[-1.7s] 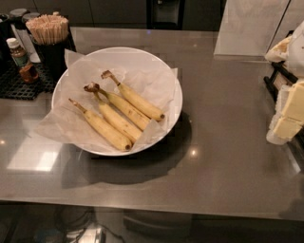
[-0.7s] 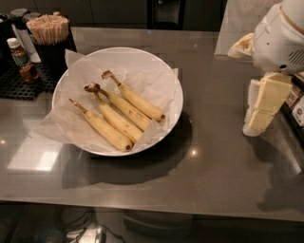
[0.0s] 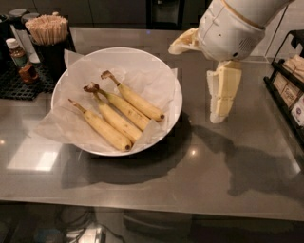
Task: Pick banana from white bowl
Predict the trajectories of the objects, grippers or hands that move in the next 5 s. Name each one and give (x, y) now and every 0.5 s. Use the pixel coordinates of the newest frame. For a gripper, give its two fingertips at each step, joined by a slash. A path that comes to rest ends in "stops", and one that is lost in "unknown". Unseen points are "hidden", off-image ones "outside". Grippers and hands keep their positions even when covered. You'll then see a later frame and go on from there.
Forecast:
robot gripper: (170, 51)/(216, 120) (151, 51)/(192, 113) (164, 51)/(192, 114) (184, 52)/(198, 118) (182, 51)/(195, 118) (172, 46)/(190, 113) (149, 34)/(178, 101) (141, 33)/(171, 94) (141, 34)/(171, 96) (118, 30)/(154, 93) (110, 34)/(145, 91)

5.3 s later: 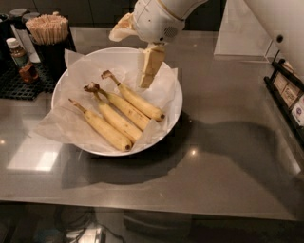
robot gripper: (111, 38)/(142, 89) (116, 50)/(131, 81) (117, 51)/(132, 81) (115, 47)/(136, 85) (110, 36)/(147, 97) (113, 47)/(143, 101) (112, 60)/(131, 96) (106, 59)/(127, 92) (107, 60)/(127, 93) (110, 62)/(129, 95) (109, 62)/(127, 95)

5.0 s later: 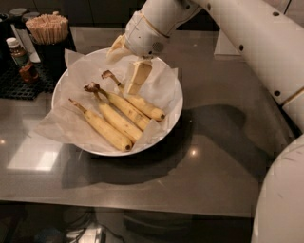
yellow banana: (138, 100) (138, 100) (138, 100) (138, 100) (138, 100) (138, 101) (142, 105) (145, 110) (146, 109) (142, 103) (132, 98)
spotted yellow banana: (125, 108) (125, 108) (125, 108) (125, 108) (125, 108) (125, 108) (129, 110) (132, 112) stops
robot gripper: (109, 62)/(127, 95) (105, 61)/(124, 93) (107, 63)/(126, 95) (105, 68)/(124, 98) (103, 69)/(123, 97) (107, 74)/(121, 95) (112, 83)/(119, 93) (116, 87)/(121, 94) (120, 81)/(124, 86) (122, 68)/(126, 72) (114, 53)/(118, 57)

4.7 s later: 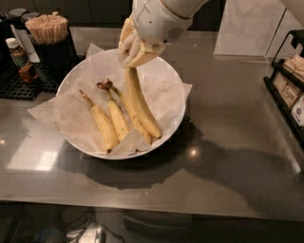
yellow banana: (140, 100) (128, 97) (118, 93) (120, 89) (131, 90) (133, 94) (134, 97) (135, 99) (134, 99) (134, 97) (134, 95)
robot gripper: (122, 62)/(125, 66) (110, 48)/(115, 53) (101, 40)/(106, 44) (102, 35)/(107, 39) (114, 42)/(119, 47) (120, 56)/(125, 61) (118, 69)/(122, 73) (115, 78)/(120, 82) (114, 78)/(119, 83) (111, 65)/(126, 94) (105, 49)/(138, 103)

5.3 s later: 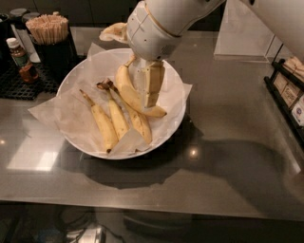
robot gripper: (101, 37)/(147, 110) (105, 43)/(146, 112) (110, 44)/(145, 111) (114, 53)/(135, 96) (119, 66)/(124, 80) (119, 72)/(122, 77) (118, 72)/(122, 76) (113, 61)/(128, 88) (104, 46)/(138, 97) (110, 57)/(129, 90) (115, 71)/(120, 81)

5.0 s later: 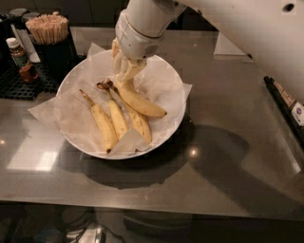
yellow banana: (135, 94) (135, 94) (136, 95) (137, 95) (136, 95) (137, 97) (139, 101) (139, 103) (140, 105) (139, 106) (137, 105)
yellow banana: (104, 125) (104, 125) (104, 124) (104, 123) (104, 123) (104, 123) (104, 123) (103, 122) (102, 121) (101, 120) (101, 119)
robot gripper: (115, 71)/(120, 81) (114, 67)/(126, 85) (116, 66)/(129, 86) (117, 65)/(134, 87) (118, 64)/(143, 90) (119, 69)/(140, 88) (120, 74)/(136, 88) (116, 75)/(143, 96) (111, 76)/(149, 104) (108, 77)/(153, 109) (110, 77)/(151, 109)

